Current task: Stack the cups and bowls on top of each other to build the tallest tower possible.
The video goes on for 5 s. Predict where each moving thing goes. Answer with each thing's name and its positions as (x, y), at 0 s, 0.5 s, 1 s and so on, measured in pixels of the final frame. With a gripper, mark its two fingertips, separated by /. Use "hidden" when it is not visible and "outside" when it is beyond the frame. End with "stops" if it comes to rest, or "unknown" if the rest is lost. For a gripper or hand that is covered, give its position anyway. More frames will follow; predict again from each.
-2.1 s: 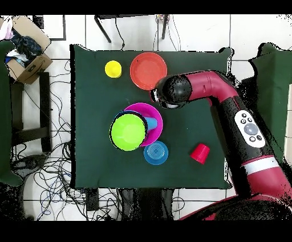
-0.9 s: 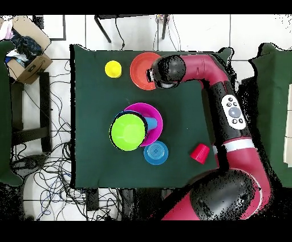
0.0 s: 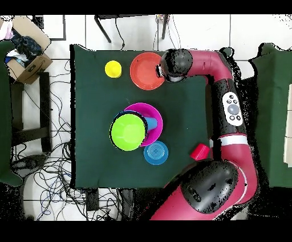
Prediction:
orange bowl: (149, 71) (149, 71) (151, 71) (156, 70) (154, 71) (149, 72) (144, 71) (141, 72) (141, 72) (142, 66) (136, 62)
gripper: (162, 71)/(170, 69) (162, 69)/(170, 67) (163, 70)/(171, 68) (164, 68)/(171, 67) (165, 67)/(170, 66) (164, 64)/(165, 64) (159, 61)/(159, 61) (156, 63)/(156, 63) (157, 63)/(157, 63) (162, 58)/(162, 58) (155, 53)/(155, 53)

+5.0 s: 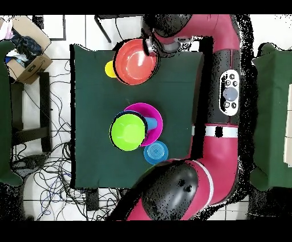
orange bowl: (136, 62) (124, 73) (127, 84) (135, 90) (133, 93) (136, 105) (137, 112) (135, 116) (135, 115) (130, 116) (126, 120)
gripper: (155, 53)/(155, 53) (141, 62)/(141, 62) (146, 73)/(146, 73) (155, 80)/(155, 80) (150, 81)/(150, 81) (153, 94)/(153, 94) (155, 102)/(155, 102) (152, 104)/(152, 104) (152, 103)/(152, 103) (147, 104)/(147, 104) (141, 107)/(141, 107)

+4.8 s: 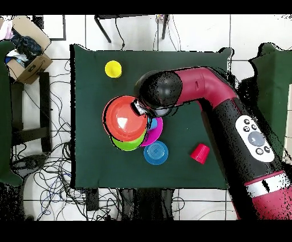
orange bowl: (126, 119) (125, 121) (127, 123) (129, 124) (130, 126) (130, 127) (129, 131) (127, 136) stops
gripper: (142, 106)/(142, 106) (141, 108)/(141, 108) (142, 109)/(142, 109) (145, 112)/(145, 112) (145, 113)/(145, 113) (145, 114)/(145, 114) (143, 119)/(143, 119) (137, 126)/(145, 120) (139, 120)/(147, 114) (138, 110)/(147, 104) (124, 77)/(133, 70)

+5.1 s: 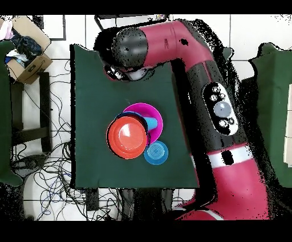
gripper: (122, 72)/(131, 66) (114, 47)/(124, 42) (129, 45)/(139, 41) (132, 47)/(141, 43) (121, 47)/(130, 43) (120, 48)/(129, 45) (126, 54)/(135, 50) (129, 58)/(138, 54) (124, 60)/(133, 56) (115, 60)/(124, 57) (115, 57)/(123, 54)

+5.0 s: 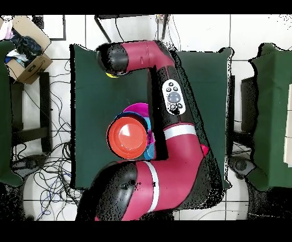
yellow cup: (113, 69) (113, 69) (113, 69) hidden hidden hidden hidden hidden hidden (112, 76) (127, 83)
gripper: (115, 57)/(124, 54) (123, 59)/(131, 56) (120, 62)/(129, 59) (114, 68)/(122, 65) (115, 71)/(123, 68) (117, 75)/(125, 72) (119, 74)/(126, 71) (117, 69)/(117, 69) (115, 67)/(115, 67) (124, 71)/(124, 71) (145, 81)/(145, 81)

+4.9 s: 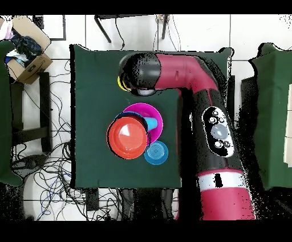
yellow cup: (127, 82) (126, 90) hidden hidden hidden (125, 116) (126, 118) hidden hidden (124, 135) (120, 134)
gripper: (142, 79)/(142, 79) (141, 86)/(141, 86) (128, 97)/(128, 97) (130, 111)/(130, 111) (136, 111)/(136, 111) (138, 110)/(138, 110) (138, 113)/(138, 113) (139, 125)/(139, 125) (139, 132)/(139, 132) (134, 128)/(134, 128) (129, 127)/(129, 127)

